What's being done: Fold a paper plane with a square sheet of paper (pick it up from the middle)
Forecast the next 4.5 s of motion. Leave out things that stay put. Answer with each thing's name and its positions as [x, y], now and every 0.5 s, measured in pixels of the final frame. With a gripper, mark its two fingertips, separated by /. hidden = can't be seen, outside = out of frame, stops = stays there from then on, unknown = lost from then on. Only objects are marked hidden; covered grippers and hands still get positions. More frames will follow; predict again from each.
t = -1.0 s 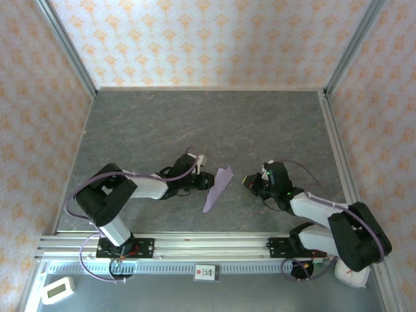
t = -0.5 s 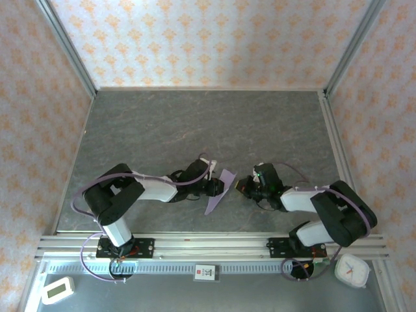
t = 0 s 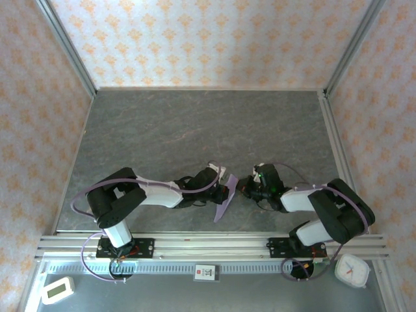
purple paper plane: [226, 196] [216, 168] hidden [207, 170] stops
robot's left gripper: [228, 192]/[228, 192] [213, 165]/[214, 165] [203, 168]/[207, 170] [198, 168]/[209, 172] [200, 168]/[211, 171] [198, 170]/[209, 172] [199, 168]/[211, 171] [204, 158]/[216, 161] [190, 133]/[213, 137] [108, 137]/[134, 128]
robot's right gripper: [235, 187]/[235, 187] [237, 179]/[237, 179] [239, 182]/[239, 182] [239, 183]/[239, 183] [239, 183]/[239, 183] [239, 182]/[239, 182] [239, 182]/[239, 182] [239, 183]/[239, 183] [241, 149]/[257, 158] [284, 138]/[305, 151]

